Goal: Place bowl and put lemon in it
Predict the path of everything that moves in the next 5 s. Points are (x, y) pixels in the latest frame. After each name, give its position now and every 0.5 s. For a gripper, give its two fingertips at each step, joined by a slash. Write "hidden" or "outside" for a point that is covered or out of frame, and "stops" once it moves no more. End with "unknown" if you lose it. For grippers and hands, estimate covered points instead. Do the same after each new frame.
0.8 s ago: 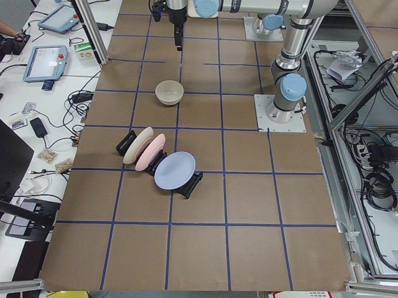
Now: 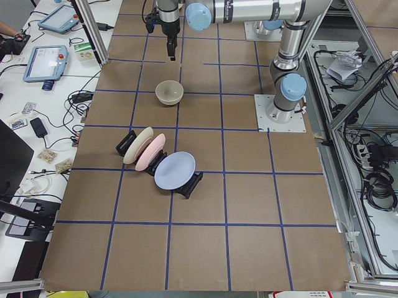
cream bowl: (169, 92) (169, 92) (169, 92) (169, 92) (169, 92) (170, 84) (171, 74) (172, 63) (174, 60) (177, 57) (179, 56)
robot's left gripper: (173, 62)/(174, 49) (162, 81)/(165, 68) (162, 101)/(164, 88) (168, 108)/(170, 95) (170, 108)/(171, 98) (169, 103)/(169, 103) (169, 95)/(169, 95) (174, 74)/(174, 74) (179, 65)/(179, 65) (180, 67)/(180, 66) (176, 69)/(175, 59)
robot's right gripper: outside outside outside outside outside (171, 5)/outside (172, 7)/(172, 2) (173, 3)/outside outside outside outside

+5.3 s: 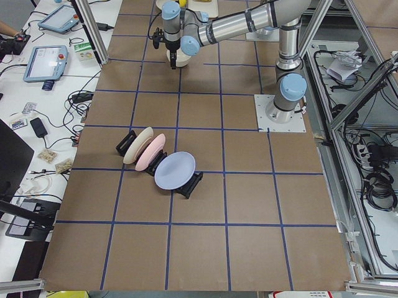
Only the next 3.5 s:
yellow lemon: (178, 2) hidden (179, 38) (179, 45) (180, 52) (180, 56) stops
robot's left gripper: (174, 69)/(174, 58) (178, 60)/(179, 48) (181, 52)/(182, 40) stops
robot's right gripper: (177, 6)/(178, 0) (178, 23)/(180, 18) (178, 44)/(180, 38) (180, 54)/(181, 48) (181, 58)/(182, 52) (180, 60)/(182, 54) (177, 53)/(179, 45) (177, 27)/(180, 20)

